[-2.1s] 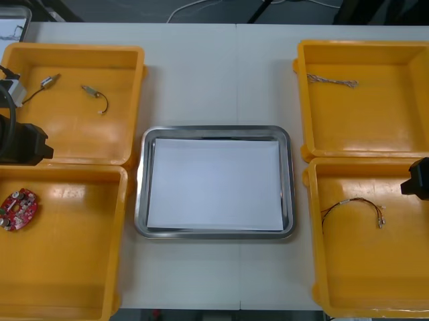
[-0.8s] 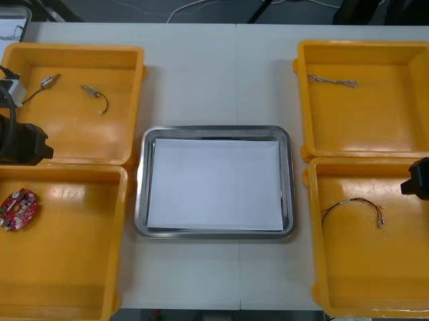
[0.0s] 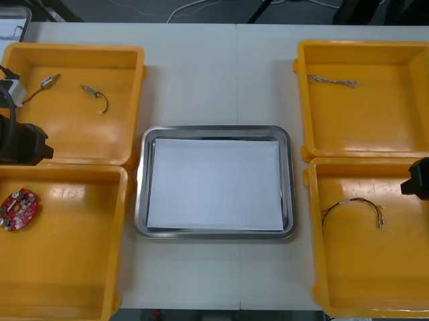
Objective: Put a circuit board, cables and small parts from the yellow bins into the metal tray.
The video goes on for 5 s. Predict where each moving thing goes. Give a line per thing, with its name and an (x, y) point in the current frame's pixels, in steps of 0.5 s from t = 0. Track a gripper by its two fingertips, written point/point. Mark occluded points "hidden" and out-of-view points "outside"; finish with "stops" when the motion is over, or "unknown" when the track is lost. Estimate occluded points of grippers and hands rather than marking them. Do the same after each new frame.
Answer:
left gripper: (53, 150)/(52, 156) (53, 150)/(52, 156) (53, 150)/(52, 156) (53, 150)/(52, 156) (54, 150)/(53, 156) (36, 163)/(35, 169) (21, 173)/(21, 179) outside outside outside outside
right gripper: (402, 192)/(401, 186) (402, 192)/(401, 186) (402, 192)/(401, 186) (402, 192)/(401, 186) (396, 200)/(394, 194) (385, 205)/(383, 199) (377, 209)/(374, 204) (376, 219)/(373, 213) (373, 227)/(370, 222) (373, 228)/(370, 223) (377, 229)/(375, 224)

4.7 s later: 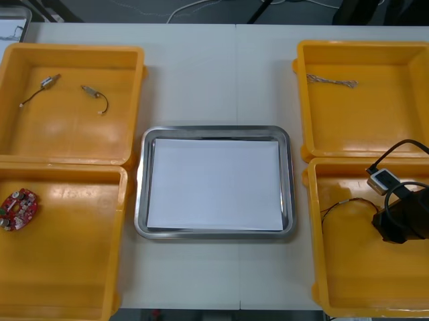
round red circuit board: (18, 209) (18, 209) (18, 209) (18, 209) (18, 209) (20, 211) (23, 211) (42, 212) (52, 229) (62, 232) (69, 237)
multicoloured wire harness: (354, 210) (354, 214) (365, 220) (380, 232) (383, 238) stops
left gripper: outside (9, 207)/(7, 211) (8, 208)/(6, 213) (5, 209)/(4, 214) (7, 210)/(5, 214) (13, 210)/(11, 215) (17, 209)/(15, 214) (35, 211)/(33, 215) (47, 227)/(45, 233) (56, 231)/(55, 237) (64, 239)/(62, 244)
right gripper: (375, 226)/(372, 221) (379, 230)/(376, 226) (398, 231)/(396, 226) (422, 246)/(420, 242) (427, 258)/(425, 253) (424, 259)/(420, 255) (413, 224)/(422, 199) (395, 220)/(398, 190) (385, 224)/(389, 196) (384, 234)/(388, 207) (381, 238)/(385, 213)

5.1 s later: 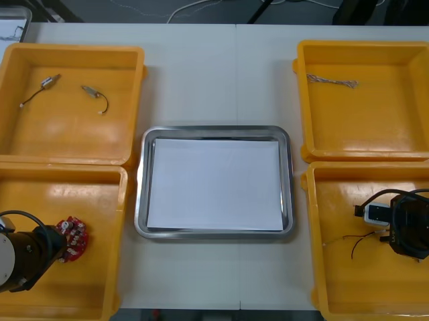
multicoloured wire harness: (383, 240) (383, 238) (386, 236) (394, 235) (401, 234) (408, 228) (403, 208) (397, 193) (392, 183) (390, 177) (390, 177)
left gripper: (65, 241)/(63, 246) (54, 242)/(52, 247) (49, 234)/(48, 240) (54, 214)/(52, 220) (59, 193)/(57, 199) (33, 181)/(44, 203) (24, 187)/(30, 218) (25, 199)/(28, 233) (28, 213)/(31, 247) (35, 225)/(39, 257) (44, 227)/(47, 258)
right gripper: (380, 239)/(384, 213) (381, 233)/(383, 221) (387, 230)/(387, 226) (399, 231)/(400, 226) (412, 232)/(412, 227) (426, 231)/(426, 226) (420, 216)/(418, 210) (412, 203)/(409, 197) (405, 196)/(403, 188) (403, 190)/(401, 183) (403, 190)/(401, 183)

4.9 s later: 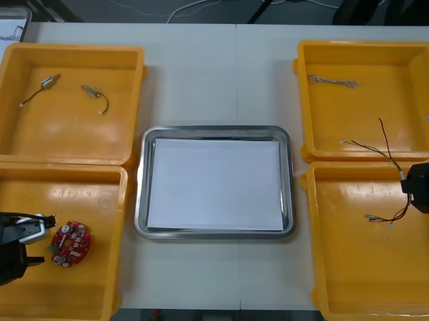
round red circuit board: (70, 244) (70, 244) (70, 244) (70, 244) (70, 243) (69, 239) (67, 235) (58, 231) (46, 219) (33, 199) (21, 178)
left gripper: (42, 228)/(44, 259) (55, 223)/(57, 253) (44, 221)/(44, 251) (52, 225)/(50, 254) (58, 228)/(55, 256) (57, 226)/(54, 252) (56, 224)/(54, 248) (47, 221)/(47, 245) (36, 207)/(37, 234) (23, 185)/(24, 216) (12, 161)/(9, 197)

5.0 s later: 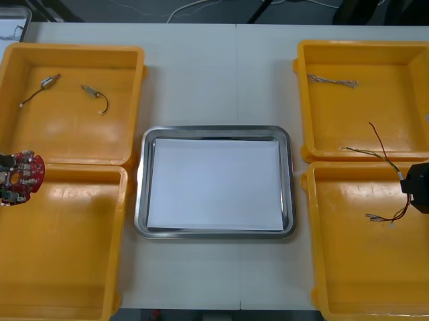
round red circuit board: (21, 178) (31, 166) (54, 159) (71, 158) (93, 154) (124, 153) hidden hidden hidden hidden hidden
left gripper: (12, 161)/(9, 197) (16, 151)/(19, 184) (35, 151)/(48, 179) (52, 153)/(70, 177) (74, 152)/(96, 173) (107, 154)/(132, 170) (151, 164)/(179, 174) (165, 181)/(194, 186) (161, 185)/(189, 190) (155, 186)/(181, 192) (158, 191)/(183, 197)

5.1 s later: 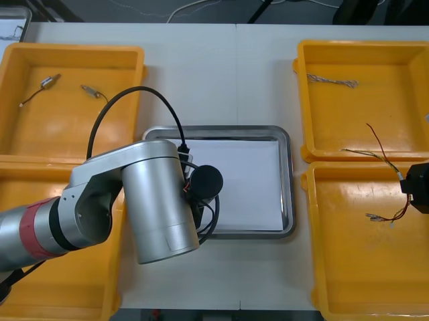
multicoloured wire harness: (389, 179) (389, 179) (389, 179) (389, 179) (389, 179) (384, 182) (354, 194) (313, 198) (284, 201) (255, 205) (234, 209)
left gripper: (160, 193)/(184, 199) (160, 199)/(184, 205) (159, 201)/(183, 208) (158, 203)/(183, 210) (154, 199)/(186, 209) (148, 181)/(182, 191) (116, 141)/(153, 152) (72, 119)/(110, 124) (53, 117)/(89, 121) (34, 115)/(68, 117) (21, 111)/(54, 113)
right gripper: (403, 190)/(401, 183) (403, 190)/(401, 183) (403, 190)/(401, 183) (403, 190)/(401, 183) (403, 190)/(401, 183) (398, 192)/(395, 185) (367, 203)/(365, 197) (327, 206)/(325, 199) (297, 204)/(296, 198) (266, 202)/(266, 197) (243, 203)/(243, 198)

